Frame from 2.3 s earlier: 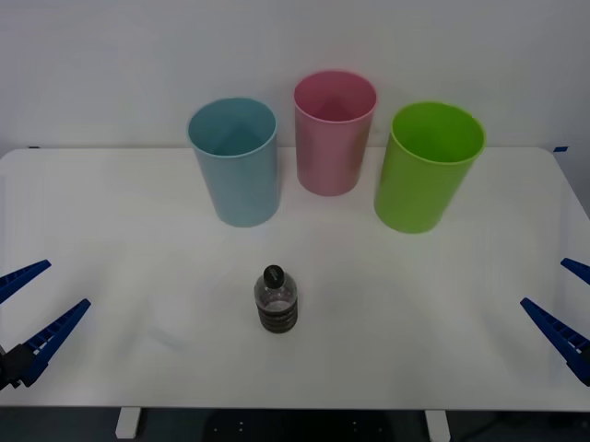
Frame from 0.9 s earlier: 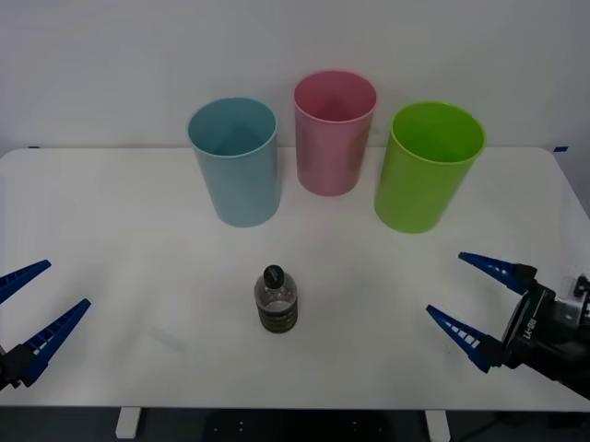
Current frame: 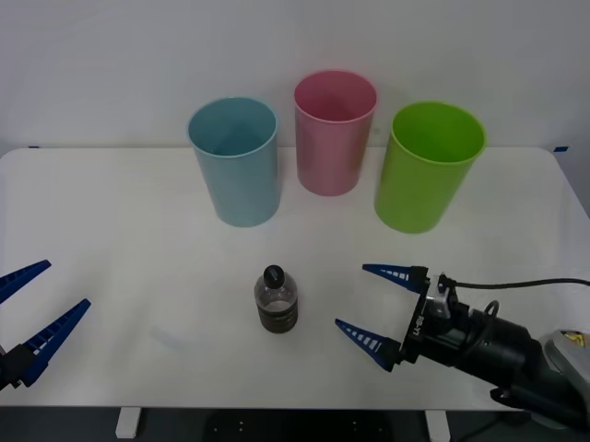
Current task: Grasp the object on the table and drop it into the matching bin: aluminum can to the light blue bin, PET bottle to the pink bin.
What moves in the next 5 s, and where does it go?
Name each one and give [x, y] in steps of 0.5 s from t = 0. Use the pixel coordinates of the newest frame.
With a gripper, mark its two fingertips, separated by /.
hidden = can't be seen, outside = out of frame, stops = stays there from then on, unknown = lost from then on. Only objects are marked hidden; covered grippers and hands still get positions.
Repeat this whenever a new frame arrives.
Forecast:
PET bottle with black cap: [276, 300] [276, 300] [276, 300] [276, 300] [276, 300] [275, 298] [275, 296] [294, 271] [317, 242] [338, 197] [357, 135]
robot's right gripper: [341, 319]/[366, 269] [307, 324]/[333, 273] [284, 333]/[312, 281] [261, 332]/[291, 281] [248, 326]/[279, 276] [253, 316]/[276, 280] [262, 299]/[269, 290] [280, 284]/[286, 276] [302, 256]/[309, 248] [318, 202]/[325, 195] [335, 137]/[343, 132]

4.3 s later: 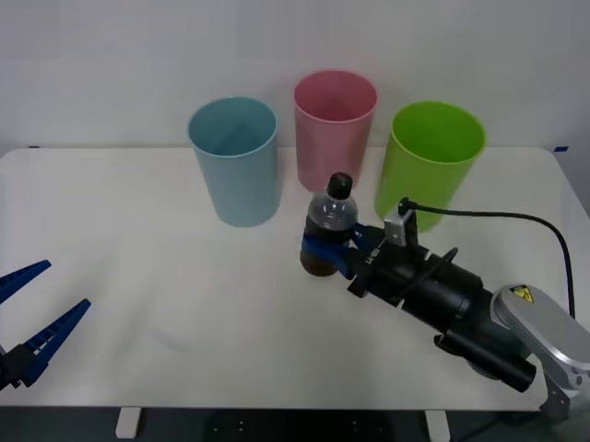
PET bottle with black cap: [329, 227] [348, 164] [364, 102] [360, 43] [355, 34] [349, 30] [341, 68] [330, 125] [322, 139] [322, 139] hidden
robot's right gripper: [309, 229]/[316, 221] [329, 168]/[336, 161] [340, 105]/[348, 100] [337, 46]/[345, 42] [328, 24]/[337, 21] [327, 28]/[337, 26] [327, 29]/[344, 24] [308, 37]/[358, 20] [312, 50]/[362, 30] [333, 74]/[384, 48] [366, 115]/[415, 81]

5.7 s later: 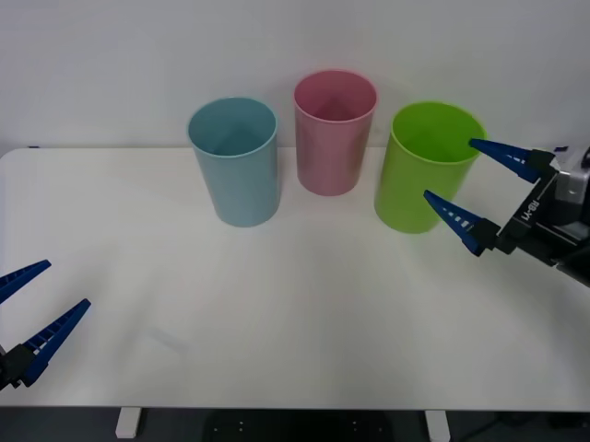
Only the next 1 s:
robot's right gripper: [430, 191]/[471, 145] [482, 245]/[525, 196] [506, 279]/[548, 232]

